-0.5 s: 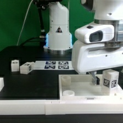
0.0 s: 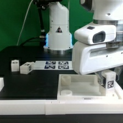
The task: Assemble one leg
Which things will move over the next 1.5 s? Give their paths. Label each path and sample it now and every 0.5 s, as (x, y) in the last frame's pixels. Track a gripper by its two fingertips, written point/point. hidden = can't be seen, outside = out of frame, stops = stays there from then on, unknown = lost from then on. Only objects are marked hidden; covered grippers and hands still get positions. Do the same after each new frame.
white table leg with tags: (108, 83) (108, 83) (103, 83) (102, 83)
white square tabletop: (87, 88) (87, 87) (81, 86) (81, 87)
gripper: (104, 83)/(113, 80) (104, 81)/(115, 82) (97, 79)/(107, 83) (89, 77)/(110, 85)

